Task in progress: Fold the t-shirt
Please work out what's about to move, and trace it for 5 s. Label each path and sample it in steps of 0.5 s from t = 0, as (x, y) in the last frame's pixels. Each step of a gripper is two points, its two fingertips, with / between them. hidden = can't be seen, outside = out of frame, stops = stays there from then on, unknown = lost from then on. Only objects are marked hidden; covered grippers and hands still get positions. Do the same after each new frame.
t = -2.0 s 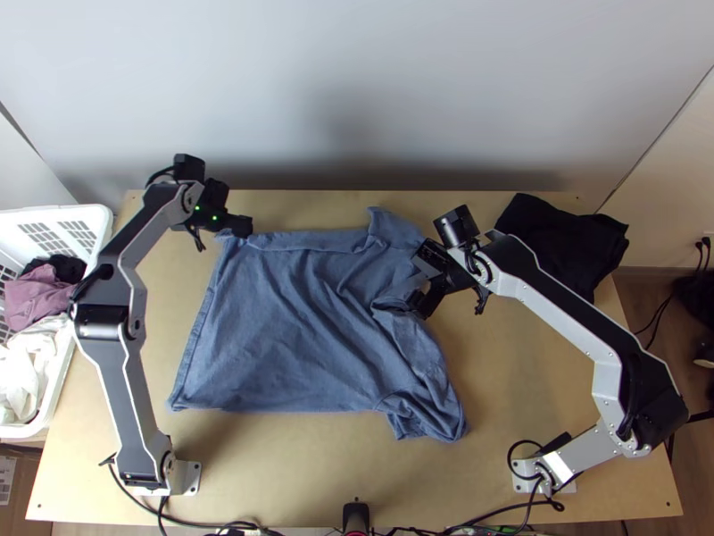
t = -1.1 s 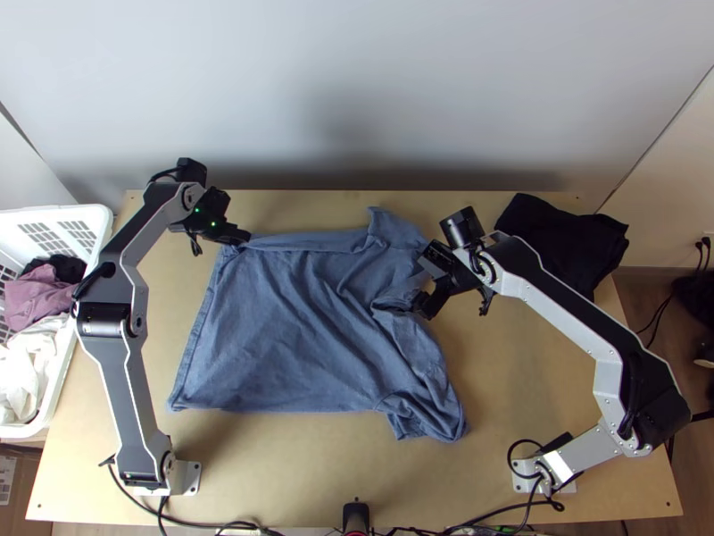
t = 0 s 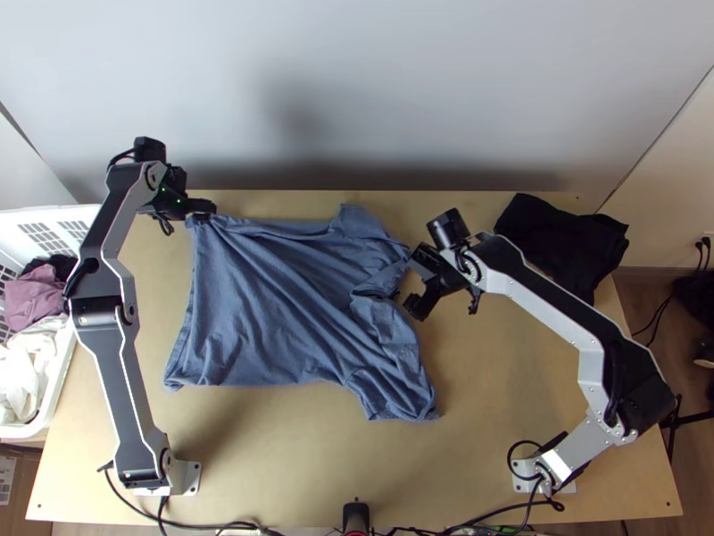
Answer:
blue t-shirt: (297, 309) (297, 309) (297, 309) (297, 309) (297, 309) (298, 309) (311, 310) stops
robot's left gripper: (185, 219)/(211, 220) (192, 252)/(224, 254) (197, 333)/(224, 340) (191, 368)/(216, 377) (193, 374)/(219, 384) (194, 370)/(220, 379) (194, 369)/(221, 379) (192, 372)/(218, 382) (199, 364)/(225, 374) stops
robot's right gripper: (401, 307)/(423, 277) (404, 327)/(424, 294) (401, 368)/(416, 332) (409, 362)/(425, 326) (373, 313)/(388, 282) (386, 302)/(387, 299) (425, 302)/(428, 297) (427, 303)/(451, 276) (365, 308)/(382, 275) (404, 312)/(422, 284) (439, 308)/(461, 281)

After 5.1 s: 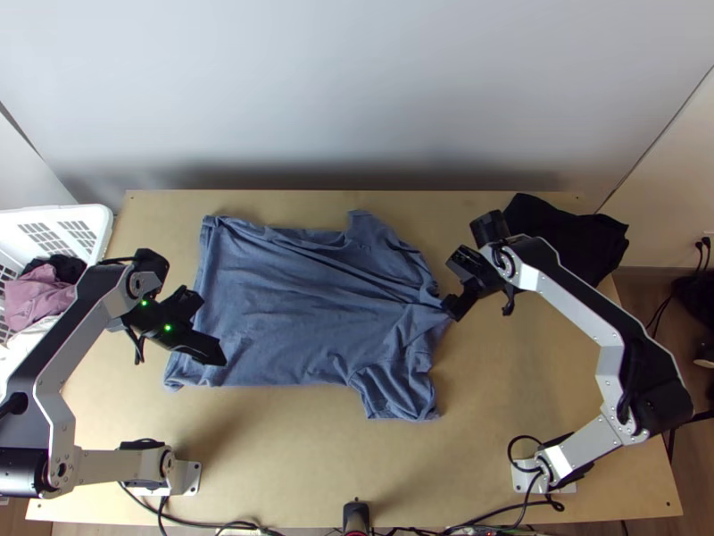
robot's left gripper: (200, 356)/(226, 367) (203, 350)/(229, 360) (196, 356)/(222, 367) (197, 368)/(224, 378) (184, 378)/(211, 388) (183, 377)/(210, 387) (183, 380)/(211, 390) (188, 379)/(216, 389) (190, 380)/(219, 389) (193, 377)/(222, 385) (194, 375)/(223, 384)
robot's right gripper: (442, 308)/(466, 282) (465, 310)/(494, 287) (457, 342)/(484, 312) (419, 369)/(435, 332) (415, 395)/(427, 355) (438, 422)/(445, 381) (465, 423)/(470, 380) (426, 432)/(425, 384) (418, 456)/(412, 411) (422, 444)/(419, 408) (430, 423)/(430, 422)

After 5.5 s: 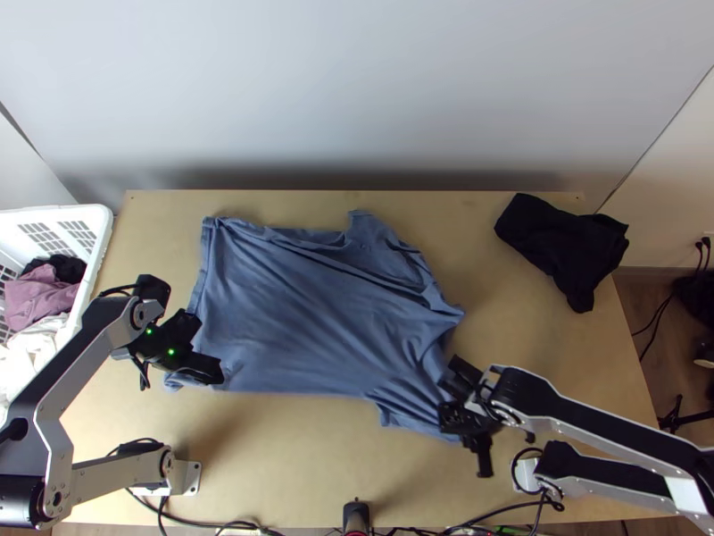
blue t-shirt: (321, 317) (330, 324) (334, 327) (334, 327) (334, 327) (331, 328) (320, 338) (316, 342) stops
robot's left gripper: (195, 375)/(223, 385) (191, 377)/(219, 387) (169, 384)/(200, 394) (167, 395)/(197, 406) (184, 394)/(190, 396) (175, 406)/(175, 406) (151, 435)/(151, 435) (146, 448)/(146, 448) (137, 416)/(148, 422) (124, 349)/(155, 360) (161, 272)/(195, 278)
robot's right gripper: (460, 441)/(460, 440) (490, 461)/(490, 461) (483, 453)/(483, 453) (481, 449)/(481, 449) (482, 448)/(482, 448) (479, 443)/(479, 443) (475, 443)/(475, 443) (478, 454)/(478, 454) (463, 461)/(448, 416) (438, 416)/(430, 367) (400, 313)/(415, 272)

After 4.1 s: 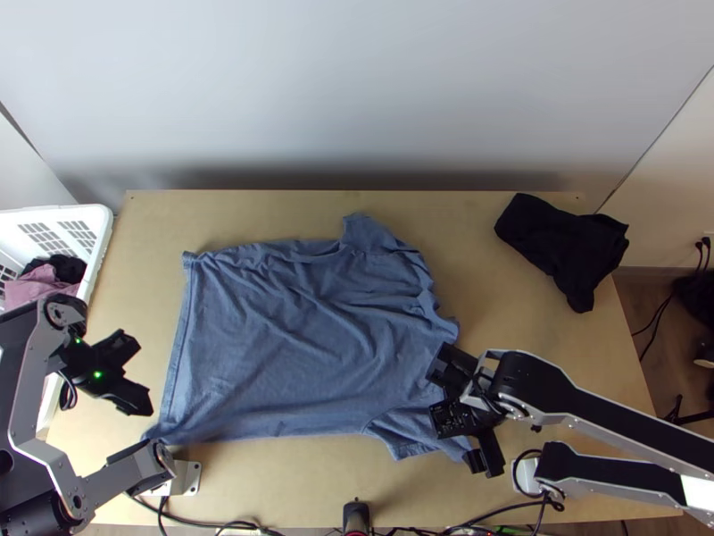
robot's left gripper: (132, 406)/(153, 417) (128, 331)/(161, 341) (165, 264)/(199, 270) (167, 253)/(200, 258) (178, 255)/(205, 258) (197, 260)/(198, 260) (199, 260)/(199, 260) (206, 262)/(206, 262) (206, 264)/(206, 264) (205, 268)/(205, 268) (207, 270)/(207, 270)
robot's right gripper: (462, 461)/(446, 412) (427, 397)/(423, 349) (399, 295)/(417, 258) (396, 243)/(419, 212) (393, 236)/(415, 206) (388, 239)/(409, 209) (381, 237)/(401, 208) (391, 232)/(410, 201) (367, 249)/(383, 218) (361, 251)/(378, 219) (382, 241)/(399, 212)

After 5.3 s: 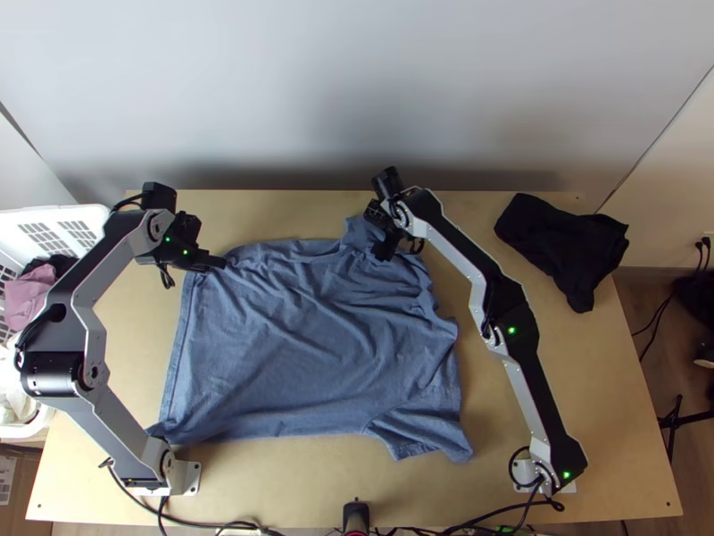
robot's left gripper: (208, 270)/(208, 270) (210, 269)/(210, 269) (210, 270)/(210, 270) (210, 270)/(210, 270) (209, 268)/(209, 268) (208, 263)/(208, 263) (204, 257)/(204, 257) (178, 250)/(178, 250) (170, 249)/(170, 249) (170, 234)/(170, 234) (176, 251)/(176, 251)
robot's right gripper: (381, 247)/(397, 218) (380, 247)/(396, 219) (366, 261)/(379, 232) (374, 264)/(382, 247) (387, 264)/(389, 260) (395, 236)/(397, 233) (410, 205)/(411, 203) (412, 222)/(414, 220) (409, 227)/(410, 225) (401, 215)/(403, 213) (408, 225)/(409, 222)

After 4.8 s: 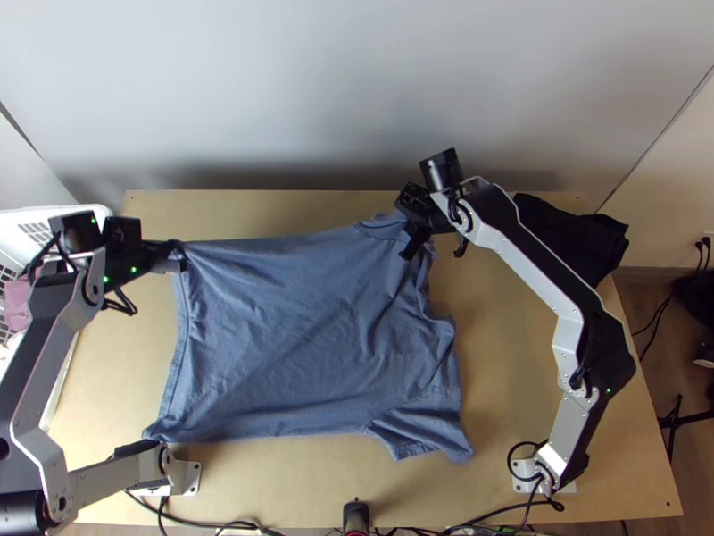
blue t-shirt: (314, 338) (314, 349) (315, 359) (316, 367) stops
robot's left gripper: (174, 245)/(174, 245) (179, 264)/(179, 264) (183, 288)/(183, 288) (190, 316)/(190, 316) (195, 340)/(195, 340) (202, 358)/(202, 358) (180, 344)/(183, 344) (163, 336)/(198, 342) (165, 368)/(200, 377) (144, 402)/(179, 410) (144, 425)/(178, 434)
robot's right gripper: (404, 221)/(406, 219) (408, 241)/(410, 238) (411, 270)/(412, 267) (416, 297)/(417, 295) (419, 326)/(419, 324) (423, 344)/(424, 341) (423, 344)/(427, 330) (432, 336)/(448, 297) (447, 336)/(467, 297) (460, 342)/(481, 303) (463, 348)/(485, 310)

